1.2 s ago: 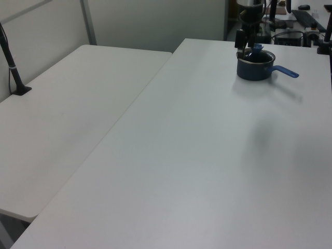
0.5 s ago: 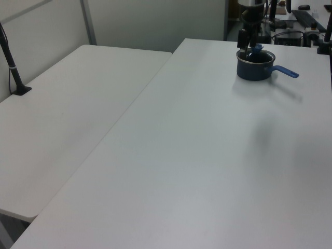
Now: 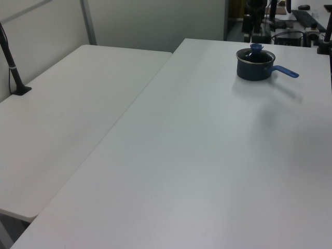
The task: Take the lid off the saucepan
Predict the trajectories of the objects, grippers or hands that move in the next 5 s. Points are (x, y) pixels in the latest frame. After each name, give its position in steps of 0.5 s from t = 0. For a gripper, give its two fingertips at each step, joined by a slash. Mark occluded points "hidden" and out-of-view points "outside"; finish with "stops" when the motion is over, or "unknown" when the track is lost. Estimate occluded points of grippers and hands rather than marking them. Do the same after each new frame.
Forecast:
glass lid with blue knob: (256, 55) (256, 55) (256, 55) (256, 55) (255, 55) (252, 53) (243, 57) (231, 79) (234, 111) (230, 116) (228, 118)
gripper: (256, 33)/(247, 43) (264, 29)/(250, 36) (273, 31)/(254, 34) (269, 42)/(250, 44) (264, 48)/(248, 50) (260, 49)/(250, 50) (250, 47)/(240, 49) (235, 73)/(227, 79) (235, 103)/(229, 111) (233, 104)/(225, 115) (233, 83)/(223, 96)

